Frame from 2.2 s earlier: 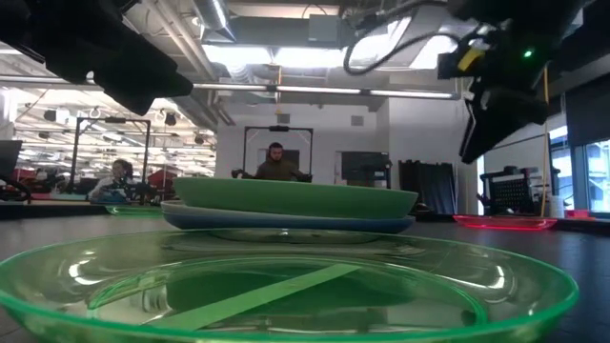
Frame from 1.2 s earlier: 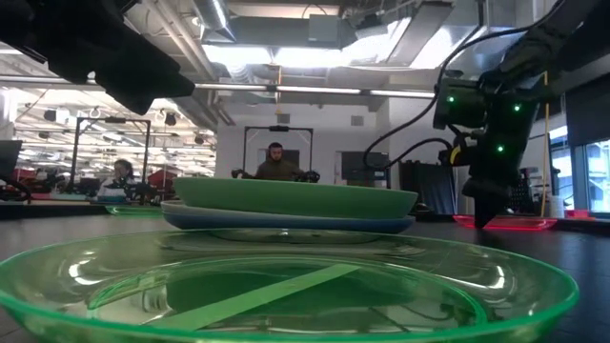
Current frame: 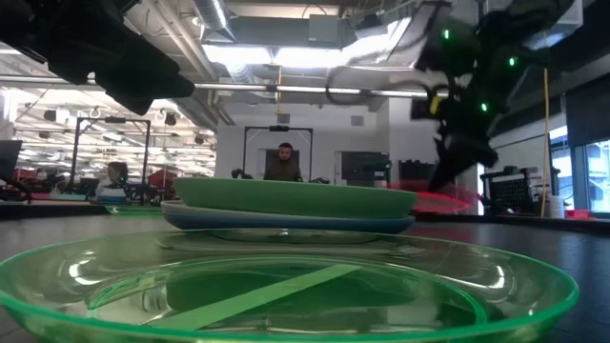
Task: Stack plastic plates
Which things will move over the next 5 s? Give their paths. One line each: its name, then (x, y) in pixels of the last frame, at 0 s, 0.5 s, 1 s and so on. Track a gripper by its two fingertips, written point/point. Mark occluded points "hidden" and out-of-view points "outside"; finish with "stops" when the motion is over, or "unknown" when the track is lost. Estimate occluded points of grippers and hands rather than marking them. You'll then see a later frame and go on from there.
translucent pink plate: (431, 198) (355, 136) (319, 120) (309, 152) hidden hidden hidden hidden hidden hidden hidden
left gripper: (192, 91)/(193, 86) (192, 91)/(193, 86) (191, 92)/(193, 87) (191, 93)/(193, 88) (203, 71)/(206, 66) (215, 50)/(220, 44) (202, 115)/(208, 111) (167, 185)/(174, 181) (159, 200)/(172, 196) (157, 207)/(170, 202) (157, 215)/(165, 210)
right gripper: (432, 192)/(429, 188) (370, 115)/(367, 111) (343, 91)/(339, 84) (335, 140)/(330, 132) (345, 95)/(339, 88) (355, 50)/(349, 43) (389, 15)/(382, 7) (388, 15)/(383, 9) stops

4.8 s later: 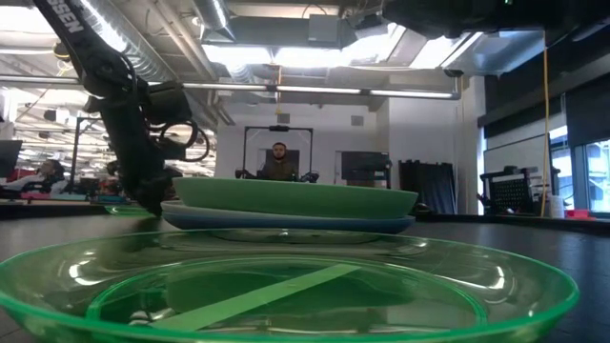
translucent green plate: (140, 211) (135, 210) (198, 180) (258, 149) (276, 147) (286, 146) hidden hidden hidden hidden hidden
left gripper: (156, 215)/(166, 210) (157, 215)/(163, 211) (205, 175)/(209, 172) (256, 124)/(260, 120) (269, 126)/(274, 120) (276, 119)/(281, 112) (271, 99)/(278, 91) (267, 79)/(275, 71) (197, 101)/(209, 93) (116, 76)/(124, 73) (88, 258)/(99, 254)
right gripper: (386, 18)/(382, 11) (384, 20)/(381, 14) (369, 26)/(366, 20) (357, 30)/(355, 25) (357, 30)/(354, 25) (356, 30)/(354, 25) outside outside outside outside outside

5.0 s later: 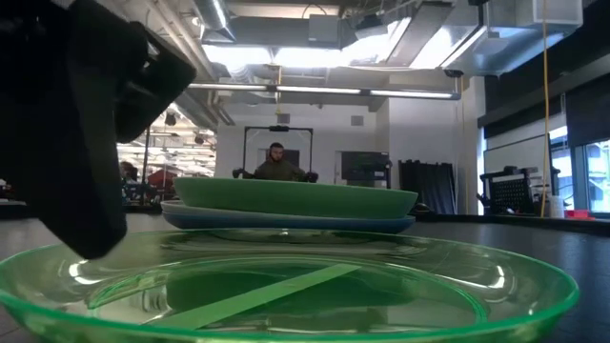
translucent green plate: (285, 291) (285, 291) (296, 291) (272, 269) (254, 152) (259, 88) (307, 27) (287, 105) hidden hidden hidden
left gripper: (88, 258)/(99, 254) (74, 287)/(91, 279) (97, 318)/(109, 313) (99, 316)/(126, 303) (103, 144)/(120, 133) (181, 15)/(192, 10) outside (275, 121)/(283, 114) (266, 114)/(273, 107) (249, 102)/(256, 96) (233, 91)/(239, 84)

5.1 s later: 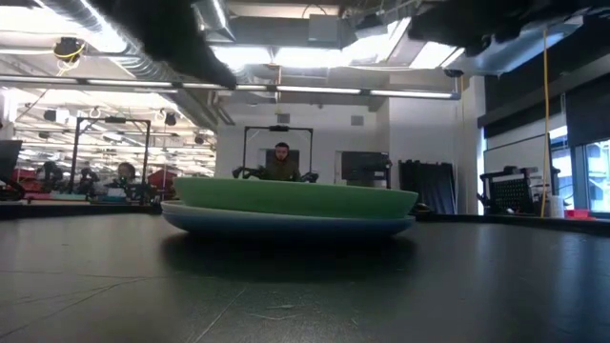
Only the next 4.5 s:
left gripper: (230, 89)/(235, 82) (186, 108)/(189, 101) (171, 111)/(174, 105) (164, 111)/(166, 105) stops
right gripper: (412, 38)/(408, 31) (401, 91)/(397, 84) (423, 112)/(419, 106) (452, 126)/(449, 121) (471, 137)/(467, 131) (473, 131)/(470, 126) stops

